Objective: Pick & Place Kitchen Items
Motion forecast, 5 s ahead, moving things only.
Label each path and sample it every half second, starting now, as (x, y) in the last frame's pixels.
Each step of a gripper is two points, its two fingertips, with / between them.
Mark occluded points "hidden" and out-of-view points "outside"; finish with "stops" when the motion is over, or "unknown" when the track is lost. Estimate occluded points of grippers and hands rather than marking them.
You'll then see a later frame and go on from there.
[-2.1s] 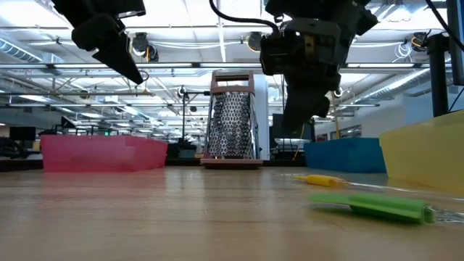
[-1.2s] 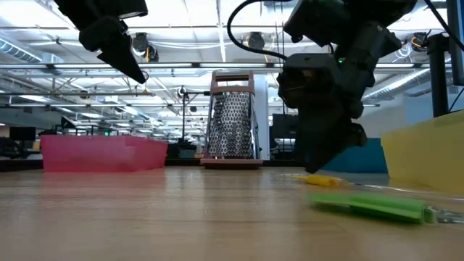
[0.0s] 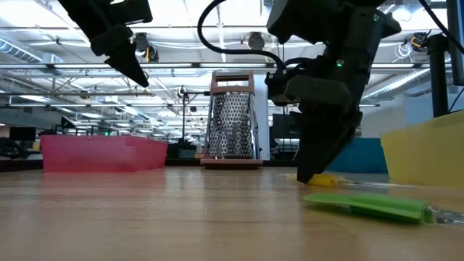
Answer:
yellow spatula with clear handle: (360, 183) (359, 183) (359, 183) (359, 183) (359, 183) (360, 182) (356, 181) (354, 181) (356, 175) (355, 168) (362, 169)
robot's right gripper: (319, 190)/(325, 188) (319, 188)/(319, 188) (303, 153)/(303, 154) (314, 163)/(318, 165) (327, 192)/(333, 185) (356, 197)/(357, 194) (351, 202)/(351, 201) (317, 193)/(321, 185) (346, 214)/(348, 208) (340, 208)/(340, 208) (331, 198)/(331, 198)

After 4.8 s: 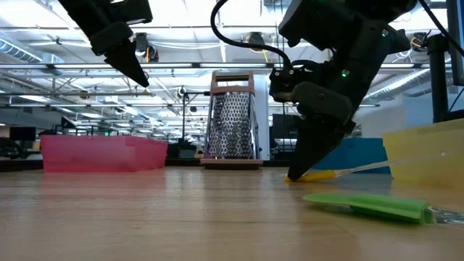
yellow spatula with clear handle: (355, 170) (372, 169) (373, 137) (419, 88) (445, 124) (444, 166) (442, 175) stops
robot's left gripper: (147, 85)/(148, 85) (147, 85)/(148, 85) (148, 85)/(148, 85) (148, 85)/(148, 85) (147, 85)/(148, 85) (148, 85)/(150, 85) (175, 58)/(175, 53) (199, 80)/(195, 76) (170, 64)/(166, 59) (154, 32)/(153, 30) (152, 46)/(151, 45)
robot's right gripper: (338, 208)/(338, 208) (317, 174)/(318, 174) (303, 114)/(303, 114) (380, 81)/(380, 81) (436, 117)/(436, 117) (430, 146)/(433, 148) (408, 86)/(406, 92) outside outside outside (283, 101)/(284, 128)

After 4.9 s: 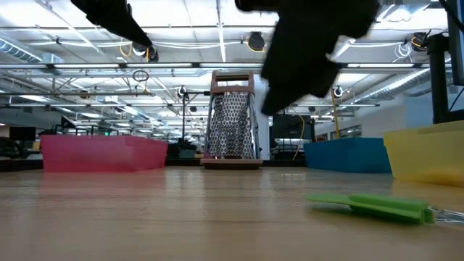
green spatula with clear handle: (387, 208) (387, 208) (388, 207) (386, 201) (399, 145) (430, 114) (450, 111) (450, 151) (450, 167) stops
robot's left gripper: (151, 45)/(150, 44) (153, 49)/(153, 49) (154, 51)/(154, 50) (154, 52)/(154, 51) (154, 52)/(154, 51) (154, 52)/(154, 51) (154, 52)/(154, 51) (154, 52)/(154, 51) (153, 50)/(155, 50) (136, 44)/(138, 44) (101, 19)/(100, 15)
robot's right gripper: (268, 69)/(268, 101) (345, 153)/(347, 167) (351, 219)/(351, 218) (375, 232)/(374, 231) (352, 136)/(352, 136) (384, 37)/(384, 37) (451, 118)/(451, 118) (463, 143)/(460, 143) (435, 114)/(431, 116) (344, 41)/(344, 41) (343, 26)/(341, 29)

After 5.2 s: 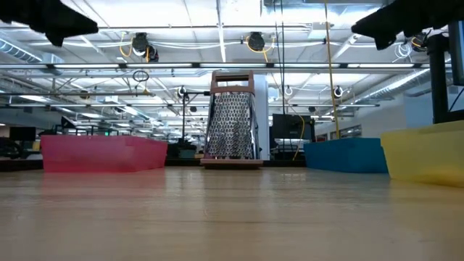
robot's left gripper: (99, 26)/(98, 22) (110, 46)/(108, 42) (114, 59)/(112, 57) (117, 63)/(115, 61) stops
robot's right gripper: (355, 23)/(352, 27) (380, 24)/(375, 28) (381, 38)/(376, 43) (372, 55)/(367, 59) (371, 63)/(366, 66) stops

